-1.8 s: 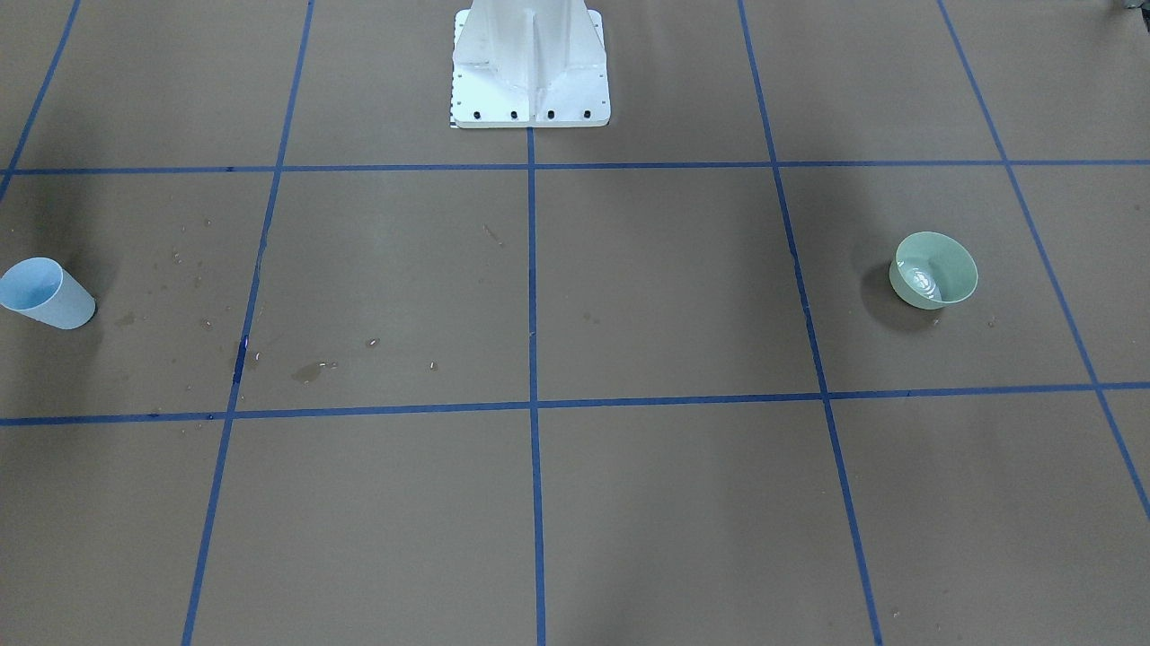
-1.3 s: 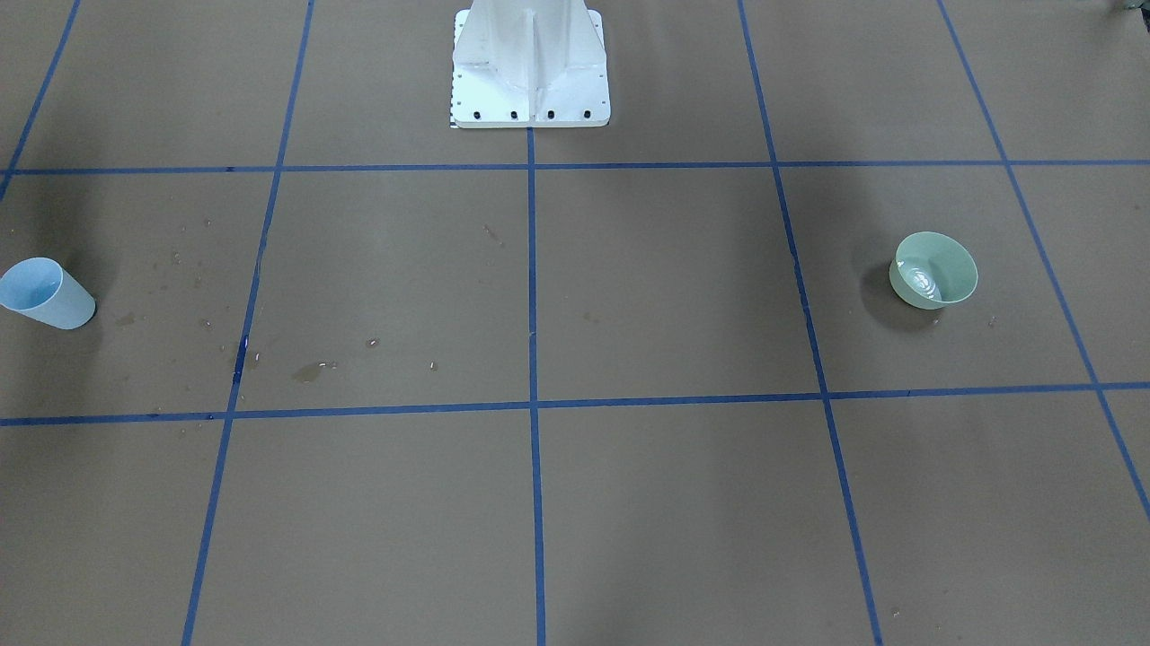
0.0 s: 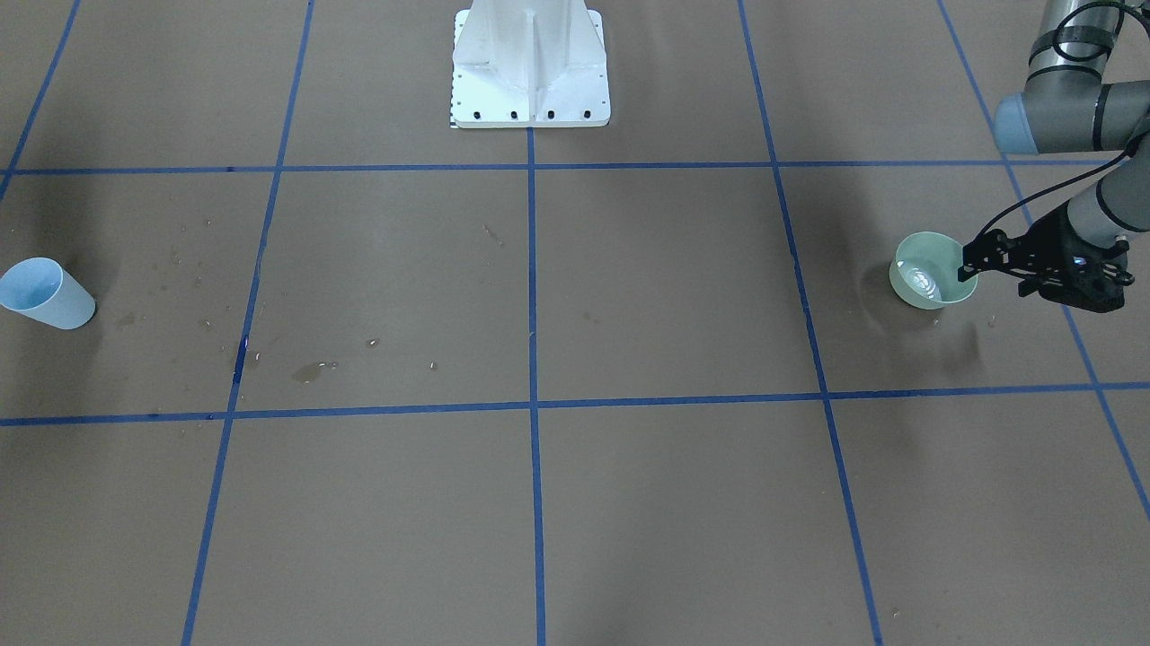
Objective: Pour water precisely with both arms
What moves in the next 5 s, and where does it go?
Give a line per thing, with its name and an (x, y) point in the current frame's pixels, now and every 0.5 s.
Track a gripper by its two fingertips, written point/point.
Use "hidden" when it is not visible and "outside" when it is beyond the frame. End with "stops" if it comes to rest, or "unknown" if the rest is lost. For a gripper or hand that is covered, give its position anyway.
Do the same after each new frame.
pale green bowl: (933, 271) (933, 271) (900, 273) (846, 276) (703, 270) (553, 262) (514, 262) (523, 264) (531, 265) stops
robot's left gripper: (1020, 294)/(963, 280) (991, 293)/(945, 279) (963, 288)/(958, 286) (883, 286)/(881, 286) (689, 267)/(688, 267) (558, 261)/(557, 261) (552, 262)/(551, 262) (570, 266)/(569, 266) (571, 265)/(570, 265) (572, 265)/(567, 264) (591, 261)/(544, 258)

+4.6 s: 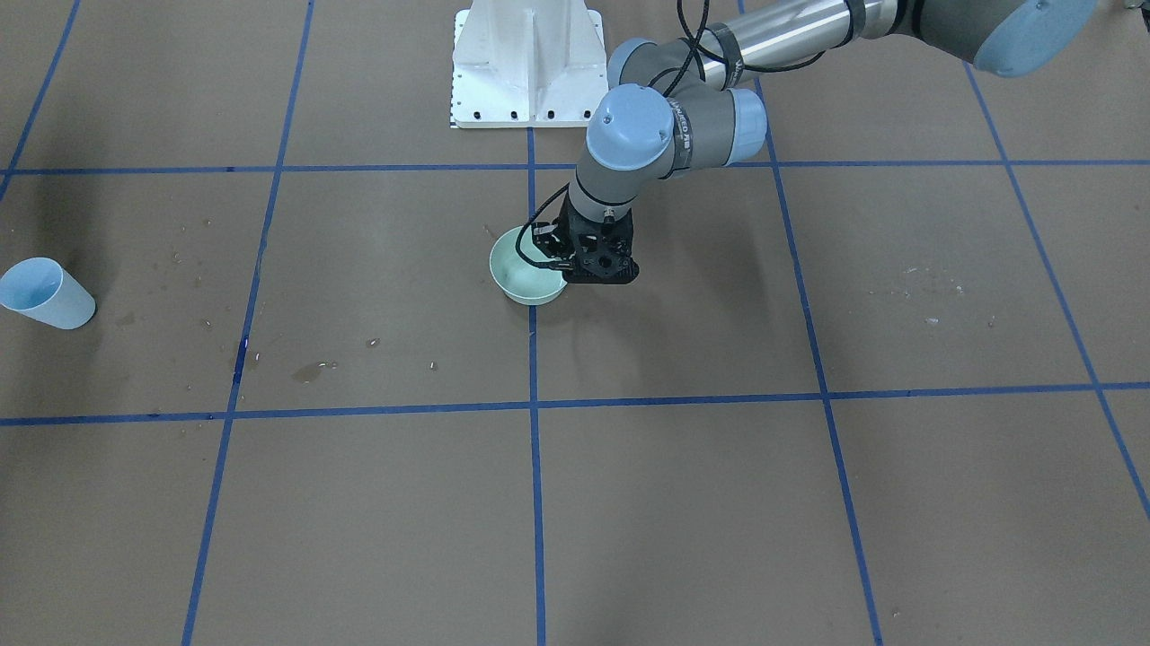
robot's left gripper: (574, 265)/(564, 264) (597, 261)/(543, 257) (618, 262)/(556, 258) (620, 263)/(559, 260) (620, 262)/(558, 259) (621, 262)/(558, 258) (636, 273)/(571, 270) (666, 292)/(601, 289) stops
robot's right gripper: outside outside outside (41, 259)/outside (32, 243)/outside (20, 223)/outside (26, 226)/outside (49, 238)/outside (63, 256)/(1, 293) (73, 265)/(11, 301) (80, 268)/(18, 304)

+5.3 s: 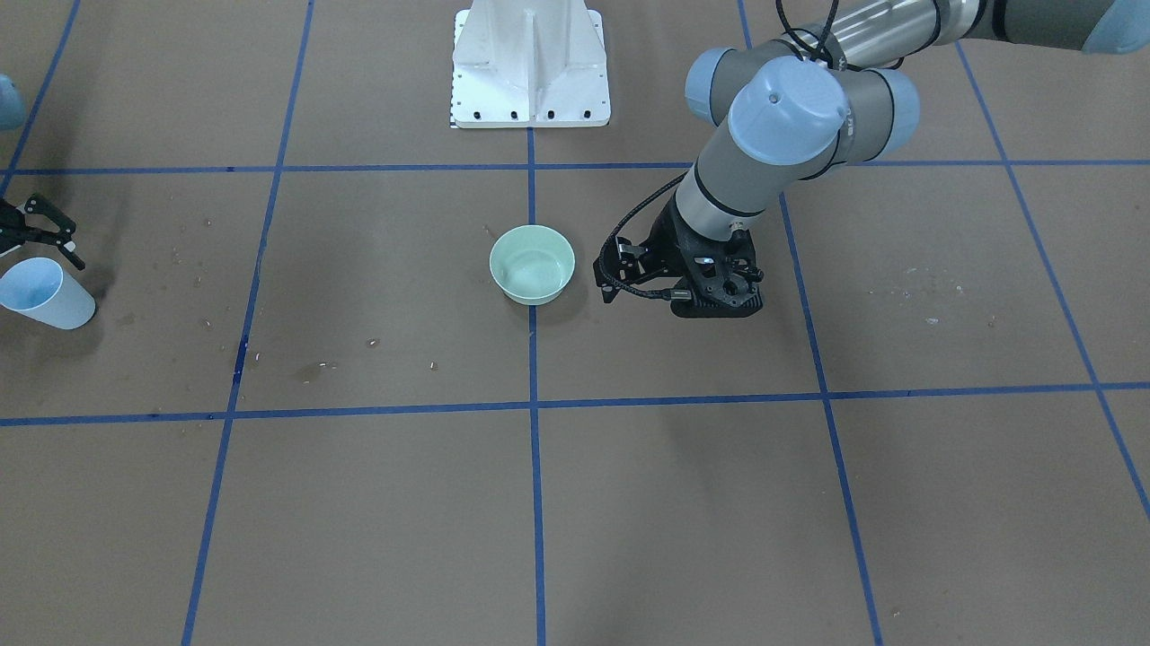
light blue cup: (47, 294) (47, 294) (47, 294) (47, 294) (48, 294) (48, 294) (51, 295) (63, 300) (94, 313) (169, 300) (249, 284)
robot's left gripper: (674, 296)/(608, 294) (674, 296)/(608, 294) (674, 296)/(608, 294) (674, 296)/(608, 294) (674, 296)/(608, 294) (674, 296)/(608, 294) (676, 296)/(610, 295) (678, 297)/(612, 296) (696, 306)/(628, 305) (777, 308)/(708, 303) (883, 300)/(813, 289)
robot's right gripper: (81, 270)/(18, 305) (86, 271)/(23, 307) (91, 273)/(29, 309) (88, 279)/(24, 314) (87, 283)/(23, 317) (89, 283)/(25, 318) (89, 287)/(32, 318) (97, 294)/(50, 321) (129, 307)/(81, 337) (186, 307)/(136, 337) (284, 279)/(240, 309)

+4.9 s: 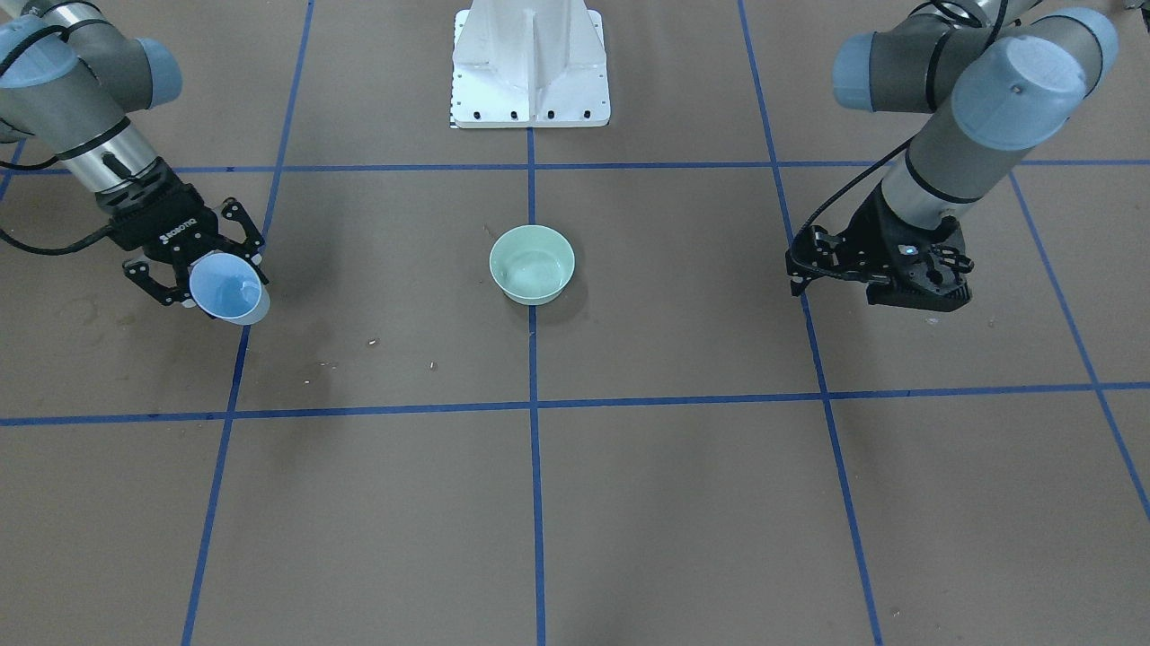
light blue cup: (230, 289) (309, 269) (389, 249) (453, 234) (465, 235) (476, 236) (477, 239) (478, 239) (490, 234) (502, 229) (454, 235)
robot's left gripper: (863, 299)/(794, 290) (930, 306)/(858, 293) (964, 312)/(892, 297) (1001, 315)/(928, 299) (1026, 322)/(951, 306) (1044, 328)/(969, 312) stops
robot's right gripper: (261, 286)/(216, 316) (355, 261)/(314, 290) (425, 238)/(386, 263) (459, 226)/(424, 249) (481, 227)/(450, 250) (482, 227)/(457, 250) (475, 233)/(456, 255) (470, 232)/(455, 253) (470, 229)/(459, 248) (494, 227)/(477, 244) (498, 218)/(468, 236)

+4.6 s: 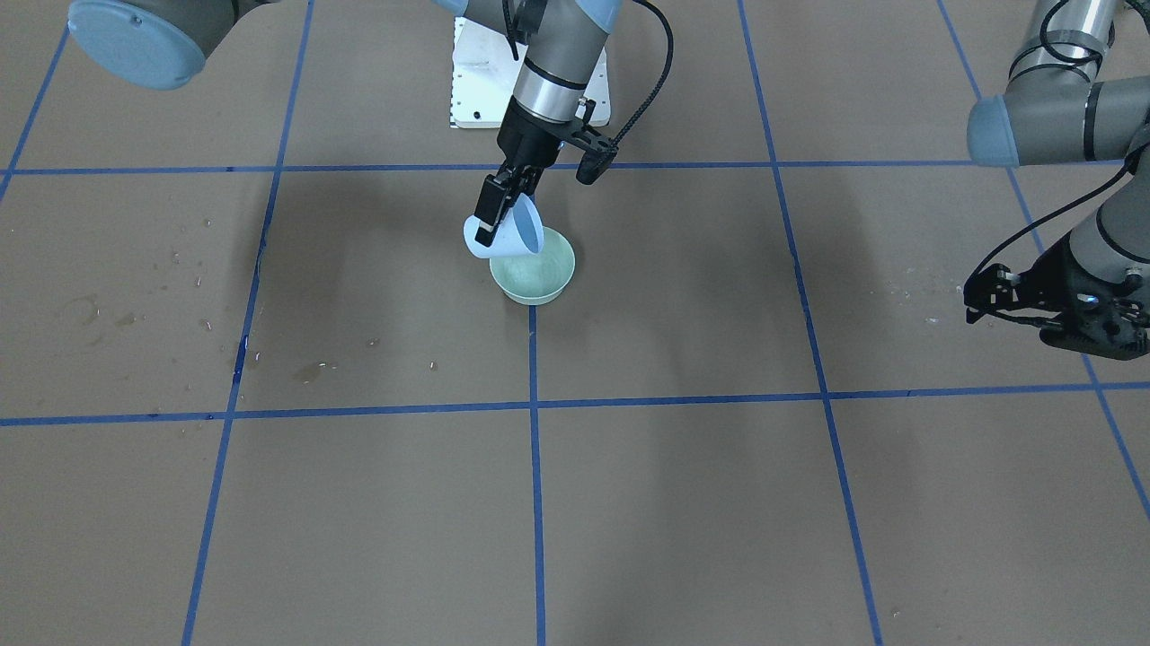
light blue cup: (505, 228) (440, 236) (376, 245) (301, 256) (189, 279) (100, 298) (77, 306) (54, 314) (46, 317) stops
robot's right gripper: (501, 226)/(482, 243) (487, 216)/(454, 234) (426, 218)/(382, 234) (327, 256)/(277, 271) (206, 279)/(153, 293) (136, 300)/(84, 312) (102, 314)/(51, 326) (90, 319)/(41, 331) (85, 322)/(36, 333) (78, 325)/(27, 336) (77, 326)/(25, 337)

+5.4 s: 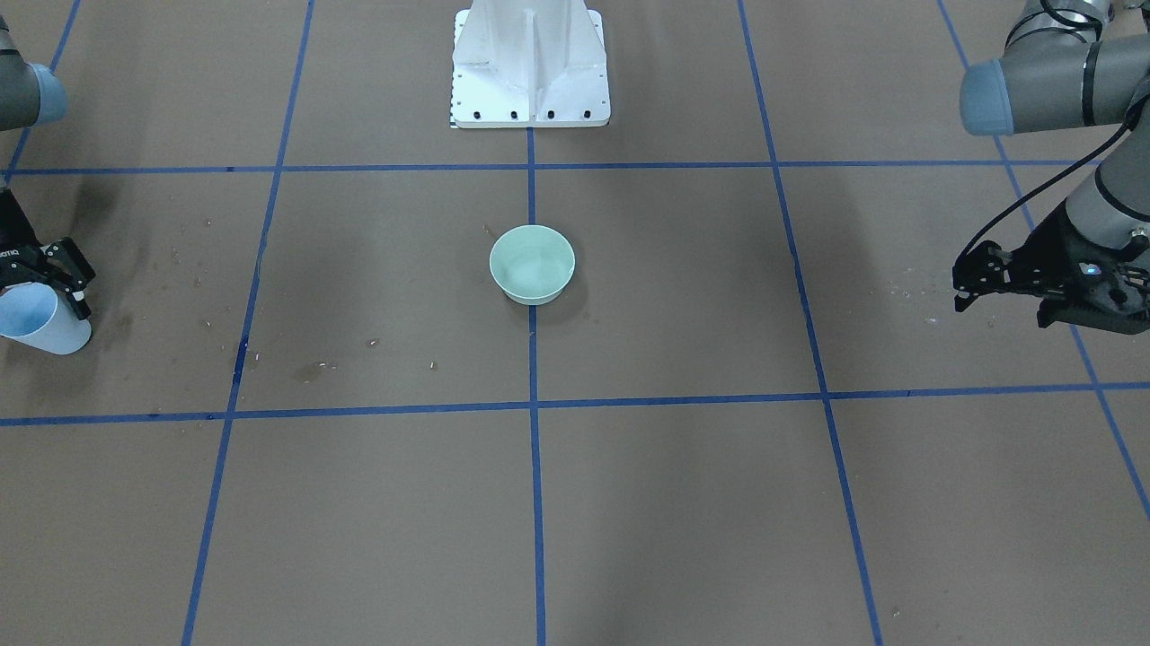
robot's left gripper: (1038, 323)/(961, 307) (1038, 322)/(961, 306) (1038, 321)/(961, 305) (1029, 319)/(952, 306) (887, 295)/(817, 288) (694, 260)/(629, 254) (613, 265)/(551, 263) (599, 265)/(549, 264) (587, 266)/(558, 265) (579, 269)/(562, 268) (588, 270)/(586, 270)
robot's right gripper: (83, 319)/(13, 334) (75, 305)/(6, 321) (64, 276)/outside (45, 251)/outside outside outside outside outside stops

